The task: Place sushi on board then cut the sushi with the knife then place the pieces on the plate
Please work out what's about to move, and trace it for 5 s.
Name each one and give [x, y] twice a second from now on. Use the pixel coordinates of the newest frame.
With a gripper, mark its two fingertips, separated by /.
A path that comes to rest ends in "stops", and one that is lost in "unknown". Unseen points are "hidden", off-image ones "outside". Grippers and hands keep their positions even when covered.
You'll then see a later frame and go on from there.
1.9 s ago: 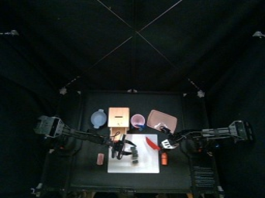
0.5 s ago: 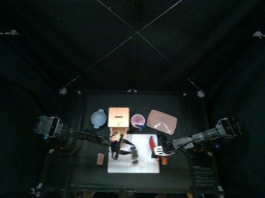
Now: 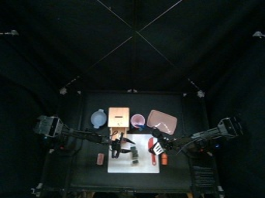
sushi piece with green centre: [133, 149] [133, 149] [133, 149] [133, 149] [133, 149] [133, 149] [133, 148] [139, 144] [151, 134] [153, 123] [153, 122]
left gripper: [135, 144]/[132, 151] [136, 140]/[133, 148] [127, 132]/[126, 140] [123, 130]/[123, 138] [123, 130]/[123, 138] [122, 130]/[123, 137] [121, 130]/[122, 137] [121, 130]/[122, 137] [121, 130]/[122, 136] stops
right gripper: [152, 154]/[149, 150] [148, 149]/[147, 147] [140, 151]/[139, 146] [135, 152]/[134, 146] [134, 152]/[133, 146] [134, 152]/[133, 147] [134, 150]/[132, 145] [139, 146]/[138, 142] [151, 136]/[149, 132] [153, 125]/[152, 121] [153, 124]/[151, 120]

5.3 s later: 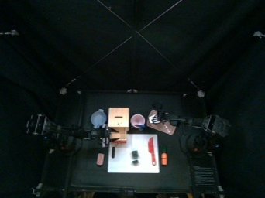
sushi piece with red centre: [135, 154] [135, 154] [135, 154] [135, 154] [135, 154] [135, 154] [134, 154] [135, 152] [143, 147] [156, 135] [164, 122]
right gripper: [152, 124]/[151, 119] [155, 129]/[153, 124] [143, 148]/[146, 142] [139, 151]/[140, 145] [138, 154]/[137, 148] [137, 156]/[135, 150] [135, 156]/[134, 150] [135, 154]/[134, 149] [143, 150]/[142, 145] [156, 137]/[155, 132] [163, 125]/[162, 120]

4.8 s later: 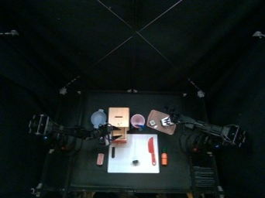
dark green sushi piece: [135, 162] [135, 162] [135, 162] [135, 162] [135, 162] [135, 162] [135, 162] [135, 162] [138, 157] [146, 144] [153, 132]
right gripper: [163, 125]/[162, 120] [164, 124]/[163, 119] [165, 126]/[164, 119] [153, 140]/[153, 135] [143, 154]/[144, 149] [140, 162]/[140, 156] [137, 166]/[136, 159] [135, 165]/[134, 159] [138, 159]/[137, 154] [146, 146]/[145, 142] [153, 134]/[152, 130]

